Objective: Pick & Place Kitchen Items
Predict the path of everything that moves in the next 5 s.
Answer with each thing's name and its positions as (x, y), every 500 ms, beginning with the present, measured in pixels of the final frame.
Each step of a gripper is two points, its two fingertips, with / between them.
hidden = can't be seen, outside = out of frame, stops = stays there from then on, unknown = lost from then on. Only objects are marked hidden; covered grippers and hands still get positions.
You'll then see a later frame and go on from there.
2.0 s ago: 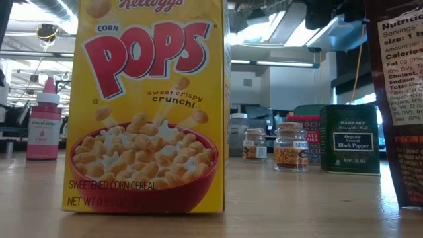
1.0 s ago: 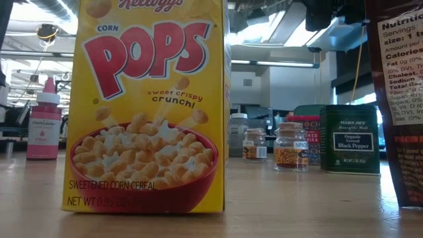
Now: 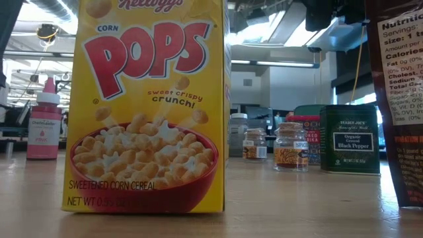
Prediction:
robot's left gripper: (160, 129)/(162, 128) (159, 129)/(161, 128) (155, 130)/(159, 131) (152, 130)/(155, 131) (156, 124)/(159, 124) (154, 124)/(158, 124) (152, 124)/(157, 124) (153, 124)/(158, 124) (154, 123)/(160, 124) (153, 111)/(161, 110) (130, 80)/(133, 82)
robot's right gripper: outside outside outside outside outside outside outside outside outside/(301, 1) outside/(300, 2) outside/(301, 8)

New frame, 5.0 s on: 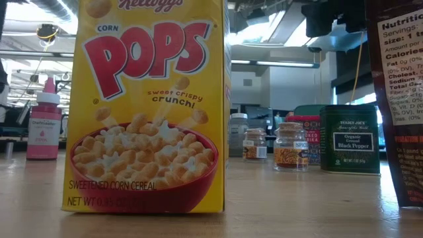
robot's left gripper: (130, 80)/(133, 82) (116, 45)/(115, 37) (102, 26)/(91, 15) (83, 37)/(62, 21) (57, 75)/(29, 60) (54, 104)/(29, 98) (51, 124)/(25, 116) (52, 143)/(30, 137) (58, 148)/(36, 141) (51, 153)/(26, 143) (53, 152)/(31, 142)
robot's right gripper: outside/(301, 8) outside/(301, 7) (320, 4)/(298, 13) (320, 4)/(298, 14) (320, 2)/(297, 12) outside/(297, 10) (319, 0)/(297, 10) (319, 0)/(297, 10) (319, 1)/(297, 10) (319, 1)/(297, 10) outside/(296, 6)

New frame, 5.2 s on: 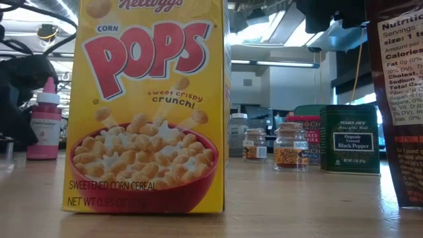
robot's left gripper: (56, 152)/(35, 145) (57, 158)/(38, 157) (57, 158)/(37, 157) (60, 156)/(45, 156) (57, 155)/(50, 155) (59, 122)/(52, 119) (91, 51)/(85, 45) (139, 53)/(135, 49) (180, 45)/(179, 43) (185, 50)/(186, 48) (199, 39)/(201, 37)
robot's right gripper: outside/(296, 3) outside/(296, 3) outside/(296, 4) outside/(296, 4) outside/(296, 3) (309, 5)/(289, 14) (284, 6)/(268, 21) outside outside outside outside

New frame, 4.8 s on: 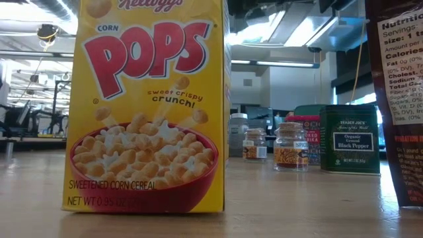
robot's left gripper: (194, 40)/(195, 38) (212, 45)/(212, 42) (214, 42)/(215, 39) (215, 44)/(216, 40) (215, 44)/(216, 40) (213, 41)/(216, 34) (174, 24)/(172, 17) (170, 14)/(169, 6) outside outside outside
robot's right gripper: outside outside outside outside outside (196, 0)/(195, 6) outside outside outside outside outside

